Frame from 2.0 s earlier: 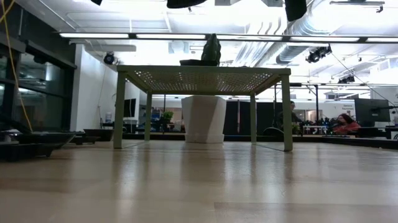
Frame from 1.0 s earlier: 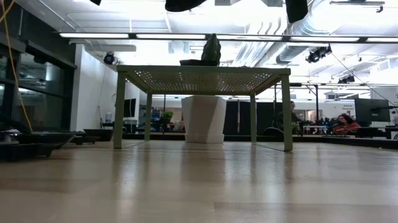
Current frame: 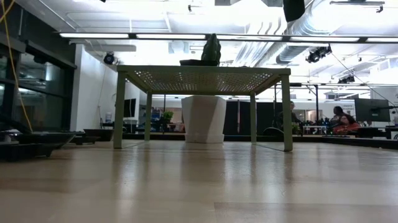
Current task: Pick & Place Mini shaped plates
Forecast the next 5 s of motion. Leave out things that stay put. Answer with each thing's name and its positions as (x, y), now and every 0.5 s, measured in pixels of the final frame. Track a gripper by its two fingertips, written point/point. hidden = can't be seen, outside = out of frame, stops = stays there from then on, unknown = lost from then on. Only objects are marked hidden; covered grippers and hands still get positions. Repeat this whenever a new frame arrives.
small dark oval dish: hidden hidden hidden hidden (203, 0) (212, 12) (231, 24) (238, 31) (232, 40) (227, 51) (232, 58)
robot's right gripper: outside outside outside outside (221, 2)/(221, 2) (219, 24)/(219, 24) (250, 32)/(250, 32) (251, 31)/(251, 31) (247, 40)/(247, 40) (240, 52)/(240, 52) (243, 60)/(243, 60)

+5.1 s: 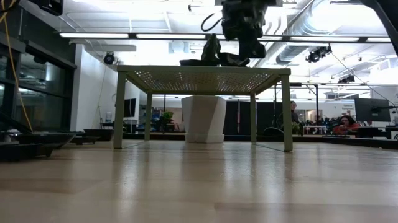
small dark oval dish: (233, 60) (235, 63) (236, 66) stops
robot's left gripper: outside outside outside outside outside outside outside (66, 21)/(44, 2) (53, 70)/(42, 52) (2, 102)/outside outside
robot's right gripper: (242, 60)/(242, 60) (243, 62)/(243, 62) (245, 62)/(245, 63) (245, 61)/(247, 64) (243, 56)/(249, 64) (251, 33)/(258, 43) (258, 10)/(264, 19) outside outside outside/(315, 1) outside/(325, 5)

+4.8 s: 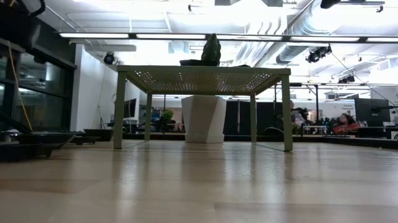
robot's right gripper: outside/(325, 8) outside/(328, 4) outside/(328, 1) outside outside outside outside outside outside outside outside

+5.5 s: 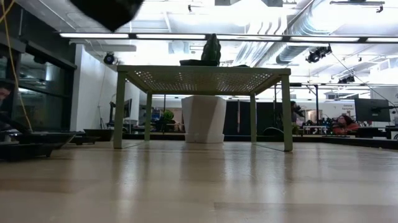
black square dish: (106, 5) (151, 12) (176, 31) (185, 40) (194, 49) (200, 57) (199, 60) (199, 63) (199, 65) stops
robot's left gripper: outside outside (159, 31)/(159, 31) (170, 40)/(170, 40) (182, 50)/(182, 50) (184, 59)/(184, 59) (182, 60)/(182, 60) (183, 59)/(182, 60) (185, 58)/(180, 61) (181, 61)/(175, 65) (165, 58)/(158, 61)

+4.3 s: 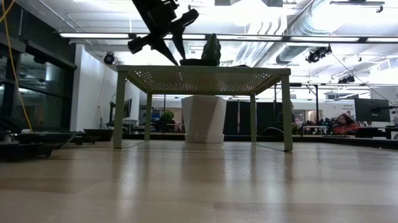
robot's left gripper: (184, 60)/(177, 64) (173, 62)/(167, 65) (133, 50)/(125, 50) (98, 16)/(85, 12) outside outside (13, 126)/outside (6, 146)/outside (14, 145)/outside (11, 148)/outside (8, 152)/outside

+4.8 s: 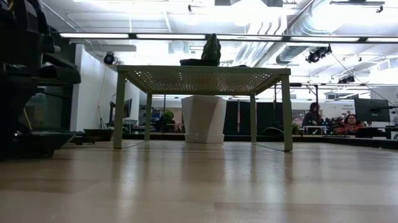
black rectangular footed dish: (21, 151) (21, 148) (20, 144) (61, 73) (100, 16) (130, 21) (151, 35) (159, 49) (160, 61) (162, 63) (162, 64)
robot's left gripper: (9, 152)/outside outside outside (32, 66)/(32, 66) (91, 13)/(91, 13) (124, 16)/(124, 16) (145, 38)/(145, 38) (146, 54)/(146, 54) (151, 62)/(151, 62) stops

